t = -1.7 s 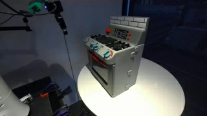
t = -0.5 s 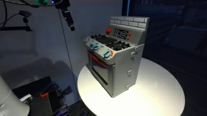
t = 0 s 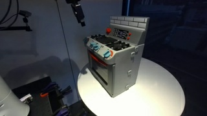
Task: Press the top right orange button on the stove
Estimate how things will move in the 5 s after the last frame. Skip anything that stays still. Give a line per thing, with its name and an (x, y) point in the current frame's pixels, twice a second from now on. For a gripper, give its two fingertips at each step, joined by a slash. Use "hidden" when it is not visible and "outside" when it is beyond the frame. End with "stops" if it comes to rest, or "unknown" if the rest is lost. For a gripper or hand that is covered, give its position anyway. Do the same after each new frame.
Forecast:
gripper: (83, 26)/(80, 23) (95, 26)/(92, 23) (96, 27)/(92, 24) (97, 27)/(93, 23) (104, 27)/(102, 23) (115, 30)/(113, 27) (124, 32)/(122, 29) (126, 33)/(125, 29) (126, 35)/(126, 31) (125, 37)/(127, 33) (124, 38)/(126, 34)

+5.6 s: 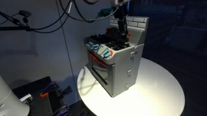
gripper: (125, 39)/(127, 35) (126, 39)/(127, 35) (126, 39)/(128, 35) (127, 39)/(128, 35) (129, 39)/(130, 35) (129, 40)/(130, 36) (127, 40)/(129, 36) (127, 40)/(128, 36) (127, 40)/(128, 36) (127, 40)/(128, 36) (130, 38)/(131, 35)

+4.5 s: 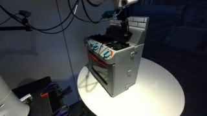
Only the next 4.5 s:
gripper: (127, 40)/(128, 36) (129, 38)/(130, 35) (130, 37)/(131, 34) (127, 37)/(129, 34) (123, 35)/(124, 33) (118, 32)/(117, 31) (112, 28)/(108, 27) (104, 22)/(99, 22) (95, 18)/(90, 17) (92, 16)/(87, 15)

